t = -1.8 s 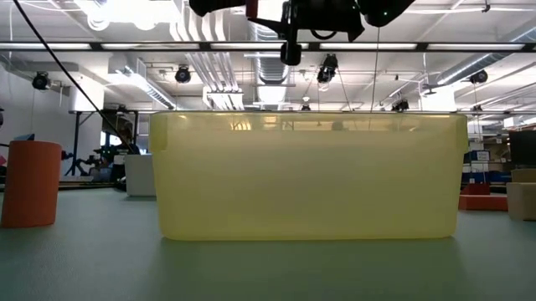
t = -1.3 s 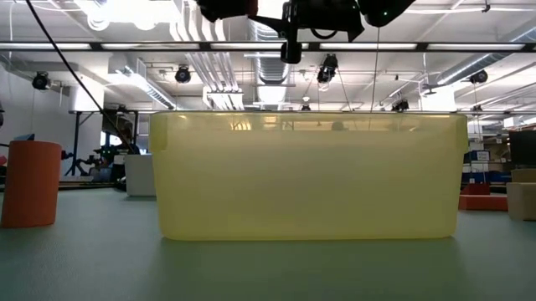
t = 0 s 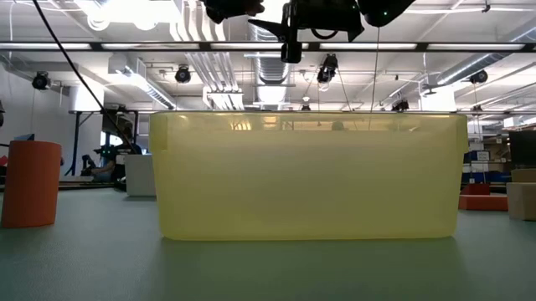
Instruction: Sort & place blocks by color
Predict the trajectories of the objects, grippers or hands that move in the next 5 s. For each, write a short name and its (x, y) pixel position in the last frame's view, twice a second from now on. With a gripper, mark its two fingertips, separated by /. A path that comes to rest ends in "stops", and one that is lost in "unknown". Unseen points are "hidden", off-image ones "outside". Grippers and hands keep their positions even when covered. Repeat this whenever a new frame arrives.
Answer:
small red block: (253, 7) (220, 44) (188, 82) hidden hidden hidden hidden hidden hidden hidden hidden
robot's left gripper: (261, 6)/outside (240, 30)/(240, 19) (195, 90)/(195, 83) (188, 135)/(182, 131) (185, 160)/(180, 157) (186, 163)/(180, 160) (187, 162)/(181, 160) (188, 149)/(184, 146) (208, 77)/(210, 69) (208, 19)/(212, 5) (212, 20)/(216, 7)
robot's right gripper: outside/(252, 16) outside/(266, 23) outside/(288, 25) outside/(291, 20) outside/(291, 23) (289, 1)/(292, 26) (289, 1)/(292, 27) (291, 9)/(296, 34) (339, 83)/(356, 98) (393, 144)/(413, 147) (433, 148)/(457, 153)

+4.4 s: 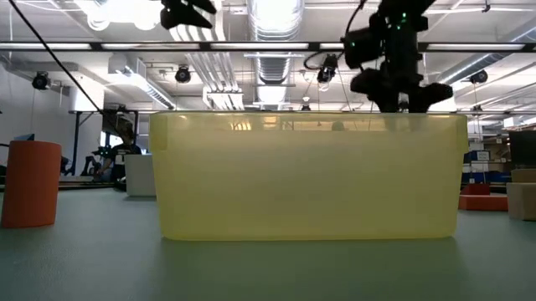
flat red rectangular block: (484, 202) (484, 202) (484, 202) (484, 202) (484, 202) (442, 167) (390, 123) (338, 79) hidden hidden hidden
robot's left gripper: (209, 26)/(213, 13) (210, 17)/(214, 3) (216, 29)/(221, 16) (216, 28)/(221, 15) (216, 28)/(221, 15) (216, 28)/(221, 15) (217, 27)/(222, 14) (217, 27)/(222, 14) (212, 18)/(216, 5) (208, 13)/outside (208, 13)/outside
robot's right gripper: (383, 136)/(403, 140) (427, 150)/(450, 154) (468, 143)/(467, 153) (470, 170)/(454, 175) (499, 209)/(479, 211) (498, 220)/(487, 220) (472, 119)/(468, 129) (321, 82)/(330, 90) (290, 147)/(299, 150) (290, 166)/(299, 168) (293, 184)/(302, 186)

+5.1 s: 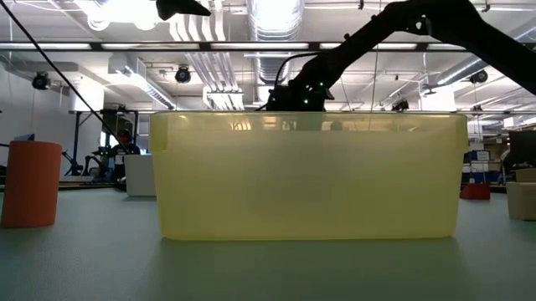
robot's left gripper: (208, 13)/outside (208, 13)/outside (204, 19)/(209, 4) (195, 26)/(202, 7) (133, 34)/(151, 15) outside/(24, 34) outside outside outside outside outside
robot's right gripper: (293, 184)/(302, 186) (291, 184)/(305, 186) (284, 145)/(298, 150) (298, 80)/(308, 87) (312, 38)/(319, 48) (330, 17)/(335, 29) (335, 18)/(339, 28) (337, 16)/(340, 26) (337, 16)/(340, 25) (337, 16)/(340, 25) (332, 13)/(335, 22)

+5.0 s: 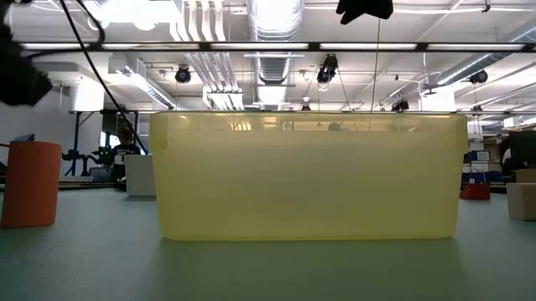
robot's right gripper: (332, 13)/(335, 22) outside/(313, 8) outside outside outside outside outside outside outside outside (346, 5)/(351, 22)

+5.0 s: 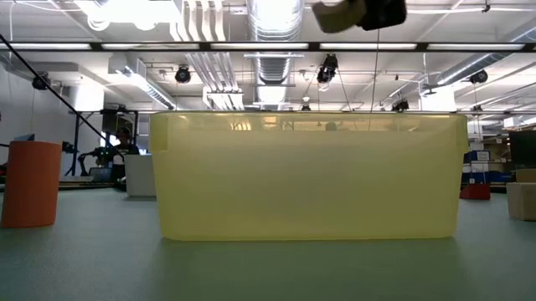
tan arch block: (338, 15) (318, 60) hidden hidden hidden hidden hidden hidden hidden hidden hidden
robot's left gripper: outside outside outside outside outside outside outside (3, 17)/outside (54, 81)/(8, 53) (61, 119)/(18, 102) (56, 154)/(15, 144)
robot's right gripper: (346, 5)/(351, 22) (328, 53)/(333, 69) (283, 140)/(291, 149) (276, 153)/(284, 161) (276, 152)/(284, 161) (265, 148)/(274, 161) (259, 96)/(270, 113) (270, 21)/(278, 36) (270, 24)/(278, 38) stops

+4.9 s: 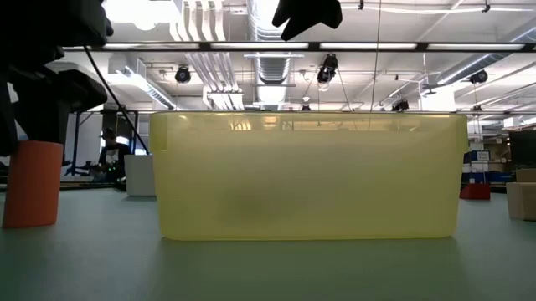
red cylinder block: (33, 184) (42, 151) (51, 118) (92, 76) (178, 22) (226, 0) (234, 0) (236, 0) (240, 0) hidden hidden
robot's left gripper: (54, 151)/(12, 142) (66, 160)/(27, 151) (52, 153)/(26, 145) (127, 39)/(119, 22) outside outside outside outside outside outside outside
robot's right gripper: (270, 26)/(277, 39) (270, 26)/(277, 39) (270, 26)/(277, 39) outside/(257, 17) outside outside outside outside outside outside outside

